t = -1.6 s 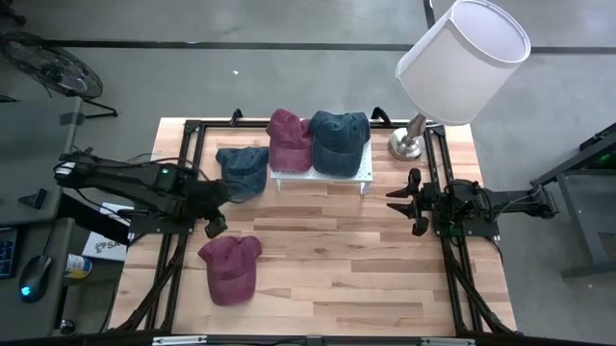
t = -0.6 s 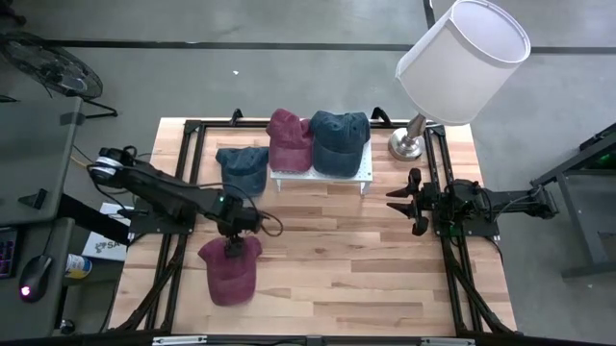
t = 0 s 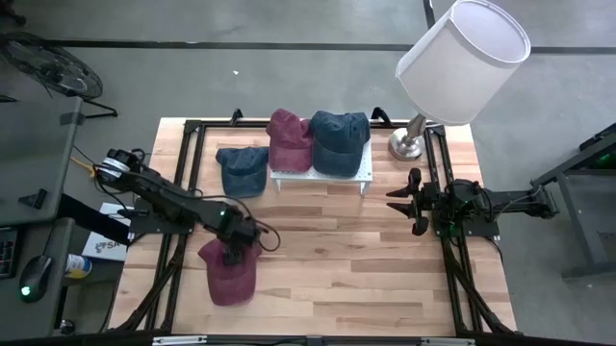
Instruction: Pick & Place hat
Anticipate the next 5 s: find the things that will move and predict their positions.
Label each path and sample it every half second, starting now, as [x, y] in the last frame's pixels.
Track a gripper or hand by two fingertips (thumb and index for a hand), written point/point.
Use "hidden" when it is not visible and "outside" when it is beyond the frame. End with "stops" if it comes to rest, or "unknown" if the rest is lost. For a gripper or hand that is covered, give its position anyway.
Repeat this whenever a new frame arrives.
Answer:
maroon baseball cap: [231, 268] [231, 266] [230, 264] [230, 261] [247, 263] [260, 259] [273, 238] [282, 196] [286, 170] [283, 154] [285, 149]
robot's left gripper: [236, 233]/[237, 248] [231, 233]/[233, 247] [231, 237]/[233, 241] [231, 239]/[231, 239] [243, 242]/[243, 242] [254, 244]/[255, 244] [267, 232]/[267, 232] [274, 181]/[274, 181] [281, 153]/[281, 153] [276, 137]/[276, 137] [275, 129]/[275, 130]

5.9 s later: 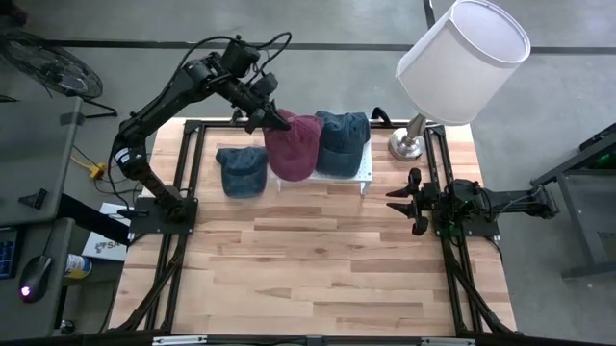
robot's left gripper: [289, 128]/[289, 128] [284, 114]/[284, 114] [280, 114]/[280, 114] [280, 119]/[280, 119] [285, 120]/[285, 120] [286, 115]/[286, 116] [285, 106]/[285, 107] [290, 111]/[291, 112] [291, 104]/[293, 111] [291, 103]/[294, 111] [290, 90]/[294, 99]

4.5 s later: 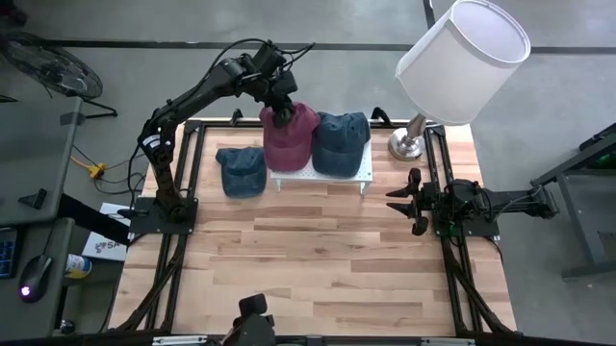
human hand: outside outside outside outside outside outside outside outside [146, 344]/[138, 335] [157, 344]/[148, 334] [168, 344]/[158, 332]
robot's left gripper: [291, 103]/[294, 111] [290, 90]/[294, 99] [273, 89]/[277, 98] [258, 95]/[264, 103] [248, 90]/[254, 98] [232, 119]/[238, 125] [223, 147]/[230, 150] [218, 141]/[227, 141] [223, 145]/[231, 143] [226, 151]/[234, 148] [227, 153]/[235, 153]

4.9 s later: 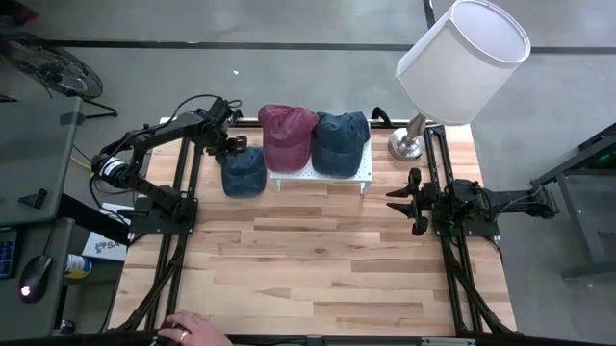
blue baseball cap: [243, 171] [243, 171] [243, 171] [240, 172] [240, 171] [238, 171] [234, 168] [230, 164] [226, 159] [224, 149] [223, 140]
human hand: [167, 344]/[158, 333] [168, 344]/[158, 332] [175, 344]/[166, 334] [197, 344]/[188, 332] [201, 344]/[193, 332] [196, 344]/[187, 333] outside outside outside outside outside
robot's left gripper: [227, 154]/[235, 153] [228, 148]/[236, 150] [227, 152]/[234, 155] [225, 158]/[232, 162] [225, 160]/[230, 163] [227, 161]/[227, 161] [220, 157]/[220, 157] [218, 149]/[218, 149] [214, 148]/[214, 148] [201, 138]/[201, 138] [200, 126]/[200, 126]

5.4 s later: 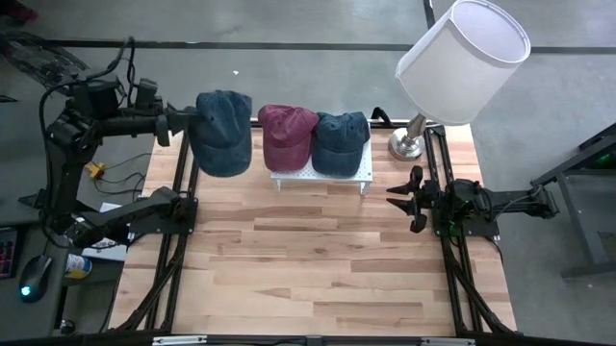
blue baseball cap: [221, 133] [230, 120] [243, 117] [260, 121] [276, 125] [283, 125] [284, 122] [284, 119] [286, 120] [284, 121] [279, 121]
robot's left gripper: [204, 118]/[204, 118] [213, 106]/[213, 106] [221, 99]/[221, 99] [239, 107]/[239, 107] [263, 116]/[263, 116] [268, 102]/[268, 102] [269, 101]/[269, 101] [276, 102]/[276, 102] [277, 103]/[277, 103] stops
robot's right gripper: [387, 199]/[387, 191] [394, 191]/[391, 186] [394, 174]/[393, 171] [373, 163]/[375, 158] [340, 151]/[344, 145] [325, 146]/[330, 140] [314, 148]/[321, 139] [300, 142]/[312, 131] [296, 127]/[315, 113] [288, 124]/[306, 111] [280, 124]/[297, 109]

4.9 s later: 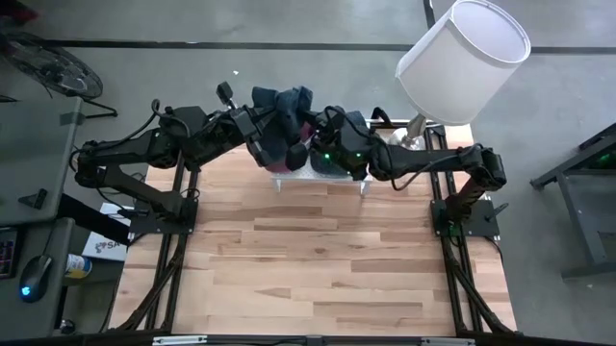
blue baseball cap: [279, 122] [281, 117] [285, 115] [293, 114] [307, 114] [321, 113] [327, 113] [330, 113] [333, 110] stops
robot's left gripper: [280, 106]/[280, 106] [280, 106]/[280, 106] [280, 106]/[280, 106] [279, 105]/[281, 108] [263, 92]/[273, 108] [225, 96]/[236, 111] [231, 111]/[241, 125] [241, 109]/[248, 117] [239, 114]/[239, 114] [246, 126]/[246, 126] [255, 134]/[255, 134]
robot's right gripper: [280, 124]/[297, 110] [283, 120]/[296, 109] [288, 116]/[289, 115] [293, 115]/[293, 114] [296, 118]/[297, 118] [321, 111]/[321, 111] [328, 110]/[328, 110] [330, 112]/[330, 112] [336, 108]/[336, 108] stops

